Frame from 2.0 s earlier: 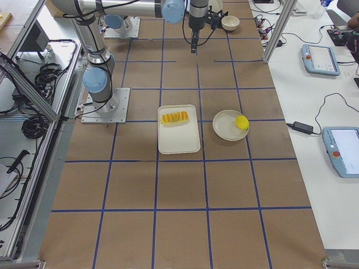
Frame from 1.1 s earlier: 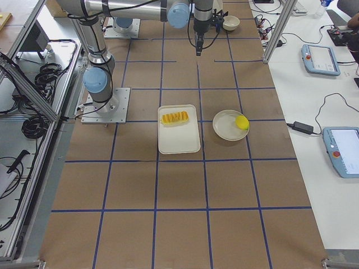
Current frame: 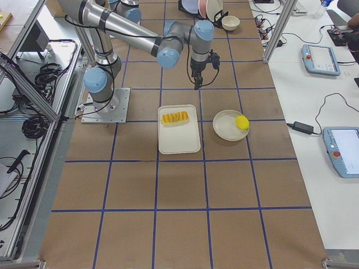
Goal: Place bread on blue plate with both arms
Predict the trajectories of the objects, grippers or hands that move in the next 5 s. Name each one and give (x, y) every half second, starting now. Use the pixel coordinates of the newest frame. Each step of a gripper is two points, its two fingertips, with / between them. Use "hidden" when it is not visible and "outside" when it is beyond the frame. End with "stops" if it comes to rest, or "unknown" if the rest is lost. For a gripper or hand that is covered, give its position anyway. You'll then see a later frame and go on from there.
yellow ridged bread: (174, 117) (174, 117) (174, 117) (174, 117) (174, 117) (174, 117) (174, 117) (175, 117) (175, 116) (176, 115) (185, 92)
blue plate: (190, 4) (190, 4) (190, 4) (190, 4) (190, 4) (189, 4) (188, 2) (188, 2) (191, 12) (193, 22) (199, 42)
robot's left gripper: outside outside outside outside outside outside outside outside outside (196, 15)/(196, 15) (203, 35)/(203, 35)
robot's right gripper: (190, 83)/(193, 95) (179, 103)/(183, 116) (174, 106)/(178, 118) (174, 109)/(178, 121) (174, 111)/(179, 122) (175, 110)/(179, 122) (175, 111)/(179, 124) (172, 111)/(176, 124) (171, 111)/(174, 123) (174, 115)/(174, 117) (183, 96)/(183, 98)

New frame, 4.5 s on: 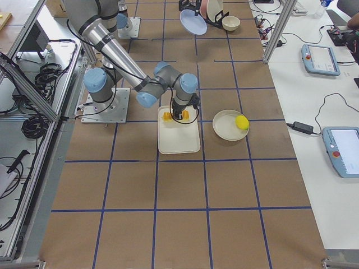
yellow ridged bread: (176, 115) (186, 91) (189, 72) (187, 55) (188, 46) (193, 51) (198, 54) (200, 56) (200, 57) stops
blue plate: (193, 22) (199, 43) (201, 53) (200, 56) stops
robot's left gripper: (196, 15)/(196, 16) (203, 36)/(203, 36) (206, 44)/(206, 44) (205, 31)/(206, 34) (198, 7)/(200, 13) outside outside stops
robot's right gripper: (174, 115)/(174, 117) (183, 95)/(184, 96) (190, 61)/(190, 62) (185, 46)/(185, 48) (186, 44)/(186, 46) (192, 51)/(192, 52) (198, 54)/(198, 55) (198, 52)/(197, 57) (200, 47)/(200, 58) (216, 40)/(217, 50) (217, 38)/(218, 49)

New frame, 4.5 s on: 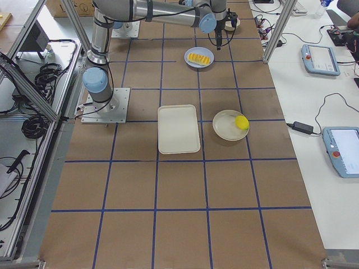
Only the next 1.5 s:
robot's right gripper: (217, 39)/(218, 50) (217, 38)/(218, 49) (205, 36)/(207, 48) (196, 34)/(197, 45)

